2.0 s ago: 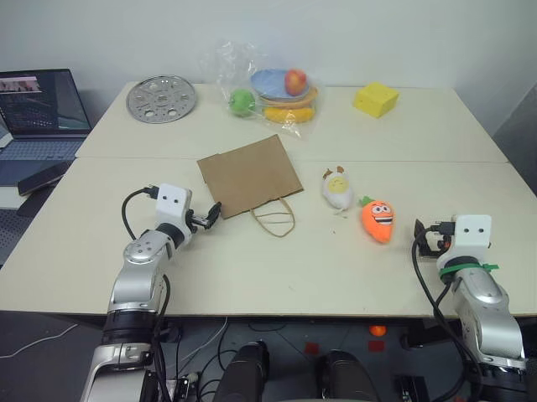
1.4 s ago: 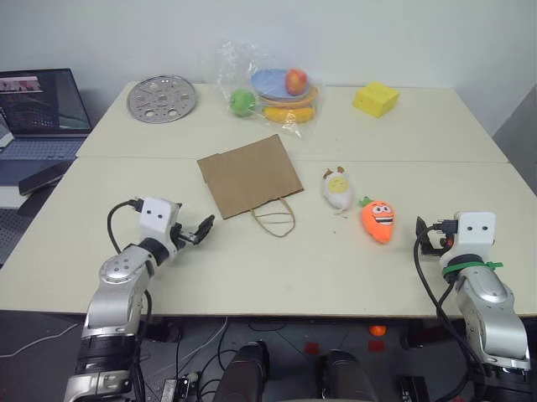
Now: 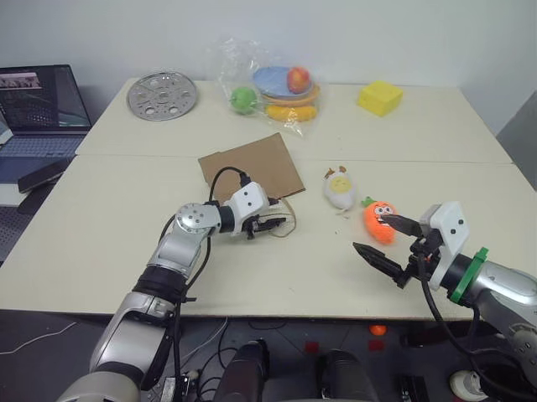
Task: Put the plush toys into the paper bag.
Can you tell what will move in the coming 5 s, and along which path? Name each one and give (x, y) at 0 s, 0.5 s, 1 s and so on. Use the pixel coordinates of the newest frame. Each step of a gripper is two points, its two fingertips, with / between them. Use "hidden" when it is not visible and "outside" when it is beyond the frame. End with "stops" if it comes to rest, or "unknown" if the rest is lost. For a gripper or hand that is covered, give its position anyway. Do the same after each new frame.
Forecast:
brown paper bag: (251, 177) (253, 174) (263, 184) (264, 190) (258, 202) (256, 197) (253, 192) (248, 178) stops
left gripper: (279, 201)/(287, 219) (284, 189)/(287, 193) (297, 174)/(298, 178) (296, 165)/(296, 169) (284, 162)/(284, 167) (262, 131)/(263, 135) (248, 109)/(249, 114) (259, 130)/(260, 133) (263, 134)/(264, 137) stops
right gripper: (352, 244)/(380, 217) (344, 238)/(373, 212) (310, 209)/(321, 200) (285, 202)/(288, 200) (268, 216)/(273, 213) (275, 218)/(279, 215) (281, 219)/(285, 215) (287, 187)/(290, 183) (375, 223)/(378, 220) (359, 235)/(398, 223) (381, 233)/(390, 229)

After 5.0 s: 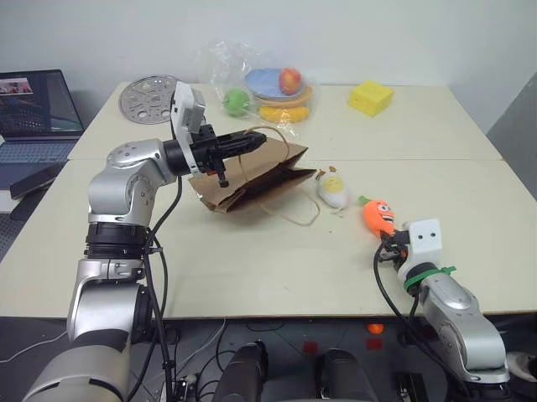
orange carrot plush toy: (378, 218) (362, 183) (300, 180) (284, 184) (259, 195) (256, 191) (254, 189) (254, 191) (251, 190) stops
white and yellow egg plush toy: (337, 189) (337, 189) (337, 189) (337, 189) (337, 189) (337, 189) (337, 189) (332, 185) (324, 183) (310, 182) (297, 182)
left gripper: (266, 136)/(267, 139) (268, 136)/(268, 139) (276, 135)/(277, 138) (277, 138)/(278, 141) (294, 134)/(294, 138) (283, 135)/(284, 138) (272, 138)/(272, 142) (270, 141)/(270, 144) (270, 140)/(270, 143) (270, 136)/(270, 139) (270, 132)/(271, 136)
right gripper: (381, 233)/(390, 229) (374, 201)/(384, 193) (315, 193)/(323, 184) (298, 195)/(306, 188) (262, 200)/(268, 193) (258, 193)/(279, 171) (322, 188)/(355, 171) (319, 199)/(347, 183) (315, 199)/(338, 186) (311, 196)/(327, 186) (307, 194)/(316, 185)

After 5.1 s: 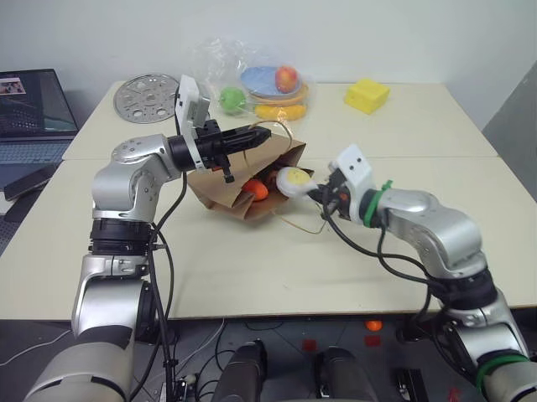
brown paper bag: (249, 177) (250, 179) (251, 179) (252, 180) (252, 181) (252, 178) (263, 180) (274, 181) (268, 200) (268, 198) (276, 199)
orange carrot plush toy: (253, 187) (255, 190) (256, 192) (257, 193) (256, 193) (256, 191) (259, 193) (263, 195) (259, 209) (259, 205) (268, 205)
white and yellow egg plush toy: (294, 182) (284, 180) (278, 179) (276, 180) (275, 181) (274, 179) hidden hidden hidden (281, 186) (288, 187)
left gripper: (270, 131)/(271, 135) (275, 135)/(275, 138) (278, 139)/(278, 142) (280, 142)/(280, 145) (277, 142)/(277, 145) (274, 140)/(274, 144) (292, 109)/(293, 113) (310, 78)/(312, 82) (268, 123)/(274, 131) (202, 165)/(226, 191) (220, 184)/(244, 212)
right gripper: (306, 193)/(314, 185) (294, 192)/(305, 180) (285, 192)/(302, 176) (290, 203)/(312, 181) (296, 222)/(308, 210) (304, 229)/(307, 225) (303, 183)/(307, 179) (302, 137)/(306, 132) (287, 175)/(300, 157) (277, 159)/(302, 122) (312, 176)/(330, 144)

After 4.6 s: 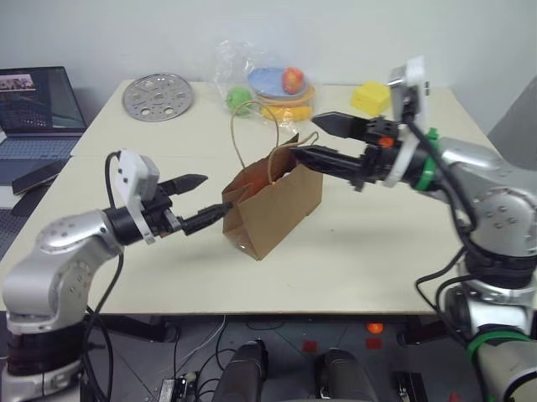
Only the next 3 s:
brown paper bag: (272, 197) (277, 199) (280, 201) (282, 201) (289, 200) (314, 201) (336, 211)
orange carrot plush toy: (263, 203) (269, 206) (274, 207) (275, 207) (276, 207) hidden hidden
left gripper: (208, 178)/(232, 205) (223, 186)/(247, 214) (234, 198)/(259, 226) (239, 209)/(264, 232) (249, 211)/(267, 219) (269, 199)/(278, 204) (287, 198)/(289, 201)
right gripper: (289, 149)/(310, 119) (318, 183)/(335, 150) (335, 205)/(349, 170) (334, 207)/(349, 173) (341, 206)/(356, 174) (379, 202)/(393, 171) (411, 202)/(424, 173)

